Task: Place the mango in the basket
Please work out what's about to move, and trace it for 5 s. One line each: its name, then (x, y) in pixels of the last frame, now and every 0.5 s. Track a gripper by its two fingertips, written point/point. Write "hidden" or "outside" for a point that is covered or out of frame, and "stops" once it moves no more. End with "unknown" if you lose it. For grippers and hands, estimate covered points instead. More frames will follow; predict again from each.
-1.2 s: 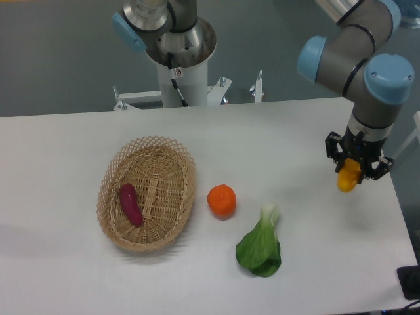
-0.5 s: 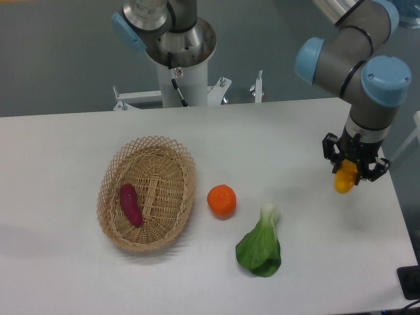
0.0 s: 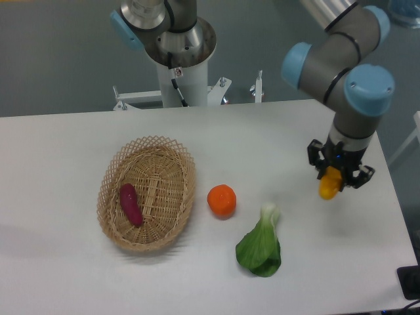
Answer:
yellow mango: (331, 182) (308, 192) (260, 192) (211, 192) (171, 191) (155, 190) stops
gripper: (341, 187)/(322, 177) (316, 197)/(298, 188) (285, 205)/(267, 194) (211, 199)/(197, 186) (167, 204)/(155, 191) (149, 198)/(138, 182) (152, 199)/(134, 173) (153, 196)/(132, 172) (210, 197)/(182, 177) (292, 195)/(261, 174) (349, 186)/(315, 165)

